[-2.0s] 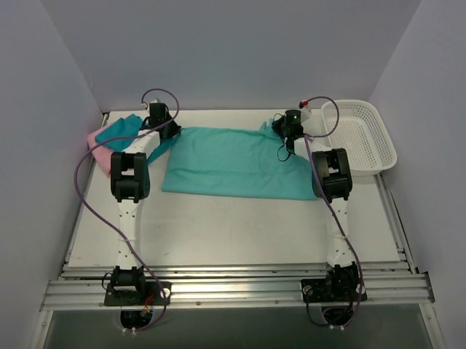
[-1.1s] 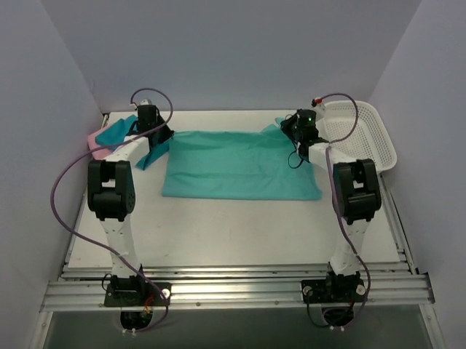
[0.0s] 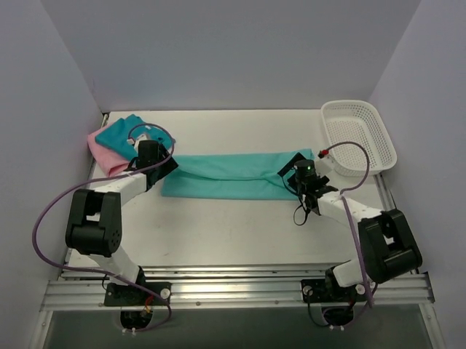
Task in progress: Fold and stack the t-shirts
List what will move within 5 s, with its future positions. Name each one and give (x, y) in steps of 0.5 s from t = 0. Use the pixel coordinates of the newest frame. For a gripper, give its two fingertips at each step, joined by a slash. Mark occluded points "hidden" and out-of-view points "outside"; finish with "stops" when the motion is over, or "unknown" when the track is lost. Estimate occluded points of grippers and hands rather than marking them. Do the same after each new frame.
left gripper: (163, 147)/(178, 166) (161, 133)/(178, 154) (159, 132)/(178, 153) (158, 132)/(176, 153) (156, 133)/(175, 154) (156, 135)/(175, 156) stops
right gripper: (279, 174)/(299, 153) (276, 146)/(298, 126) (276, 156)/(292, 141) (278, 167)/(288, 157) (281, 176)/(284, 172) (285, 180)/(289, 176) (288, 192)/(295, 183) (281, 195)/(294, 179) (281, 182)/(286, 177) (276, 183)/(280, 179) (276, 188)/(280, 183)

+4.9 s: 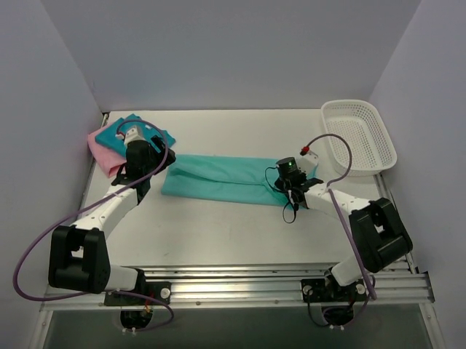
mint green t-shirt: (241, 181) (241, 181) (241, 181) (241, 181) (238, 181) (229, 183) (228, 184) (228, 185) (230, 179) (220, 171) (205, 162)
left gripper: (155, 136)/(175, 158) (157, 137)/(176, 159) (158, 137)/(177, 159) (158, 138)/(177, 159) (159, 138)/(178, 159) (159, 138)/(178, 159) (230, 127)/(243, 150) (275, 178)/(276, 194) (290, 173)/(288, 186) (251, 135)/(257, 142) (192, 86)/(209, 86)
right gripper: (275, 184)/(279, 180) (280, 200)/(283, 195) (275, 177)/(281, 171) (268, 183)/(273, 178) (259, 191)/(263, 187) (242, 206)/(245, 202) (238, 206)/(255, 179) (287, 198)/(314, 186) (301, 196)/(329, 187) (281, 199)/(305, 186) (251, 205)/(267, 185)

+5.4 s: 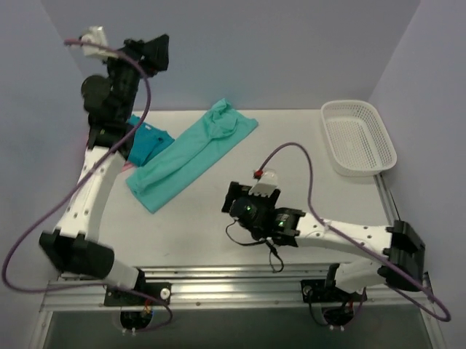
mint green t-shirt: (192, 154) (192, 154) (192, 154) (196, 154) (223, 161) (243, 175) (246, 178) (247, 180) stops
left gripper: (140, 41)/(166, 36) (121, 93)/(150, 89) (103, 137)/(136, 134) (105, 144)/(138, 142) (133, 147)/(160, 156) (181, 156)/(198, 176) (209, 191)/(220, 215) (227, 210)/(237, 235) (236, 217)/(247, 239) (240, 230)/(247, 244) (238, 238)/(241, 245)
right gripper: (224, 210)/(234, 183) (179, 206)/(191, 180) (143, 200)/(156, 176) (165, 201)/(171, 192) (222, 212)/(226, 208) (263, 223)/(267, 217) (267, 224)/(278, 203) (266, 229)/(280, 203) (270, 235)/(277, 218) (276, 237)/(278, 231) (278, 238)/(280, 233)

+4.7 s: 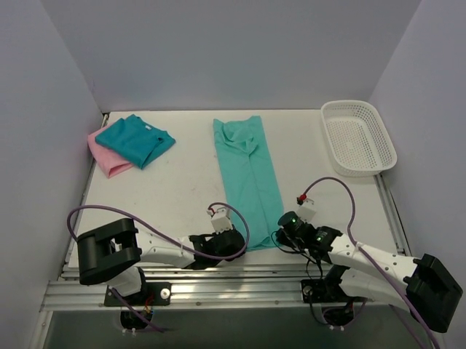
mint green t-shirt: (248, 182) (248, 183) (246, 181) (242, 168) (242, 167) (242, 165) (242, 160) (240, 158) stops
left gripper: (240, 238)/(244, 246) (233, 237)/(236, 243) (224, 229)/(226, 233) (215, 197)/(217, 202) (220, 175)/(220, 179) (226, 156)/(227, 160) (226, 152)/(230, 158) (209, 116)/(228, 136) (199, 89)/(222, 109) (196, 109)/(218, 129) (184, 116)/(210, 135)
right gripper: (277, 238)/(279, 234) (280, 237)/(282, 233) (282, 232)/(284, 228) (270, 205)/(272, 201) (259, 185)/(261, 182) (260, 172)/(263, 169) (255, 165)/(260, 160) (243, 160)/(253, 141) (234, 154)/(242, 130) (241, 161)/(246, 149) (250, 157)/(254, 152)

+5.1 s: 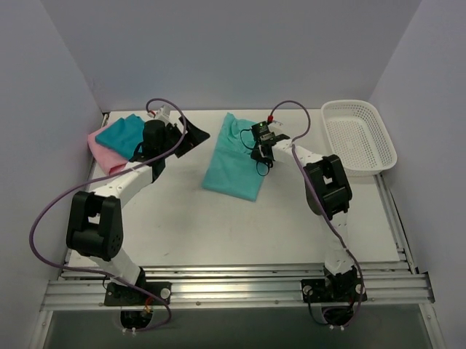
mint green t-shirt: (238, 157) (238, 157) (238, 157) (238, 157) (238, 156) (239, 155) (240, 154) (240, 154) (243, 158) (236, 175) (225, 188)
left gripper: (182, 117)/(209, 136) (178, 137)/(203, 155) (177, 161)/(200, 176) (187, 168)/(209, 182) (189, 166)/(212, 179) (191, 167)/(212, 178) (193, 167)/(212, 177) (206, 177)/(210, 181) (209, 182)/(211, 184) (208, 199)/(209, 202) (202, 208)/(203, 211)
right gripper: (252, 156)/(256, 152) (258, 147)/(265, 135) (259, 167)/(269, 142) (246, 199)/(257, 174) (237, 189)/(251, 165) (240, 192)/(253, 169) (245, 195)/(257, 174) (247, 193)/(250, 188) (250, 196)/(252, 192) (252, 209)/(255, 205) (253, 212)/(256, 207)

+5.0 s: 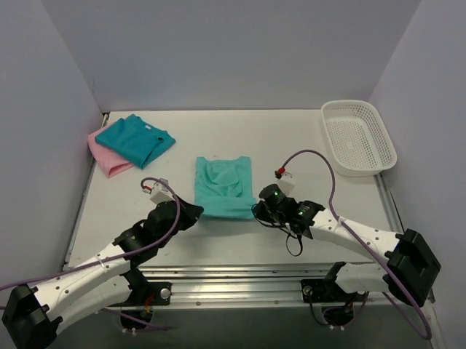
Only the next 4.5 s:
mint green t-shirt: (224, 188) (221, 179) (219, 173) (213, 165) stops
left gripper: (202, 208)/(202, 212) (203, 188)/(203, 192) (200, 176)/(200, 180) (176, 122)/(190, 132) (156, 85)/(181, 101) (150, 110)/(176, 125) (152, 134)/(178, 147) (156, 140)/(180, 153) (158, 142)/(181, 156) (159, 142)/(182, 156)
right gripper: (253, 212)/(256, 207) (247, 186)/(249, 181) (242, 171)/(244, 167) (229, 130)/(239, 114) (231, 107)/(249, 83) (234, 116)/(252, 92) (220, 134)/(233, 111) (209, 135)/(222, 113) (204, 136)/(218, 114) (208, 138)/(221, 117)

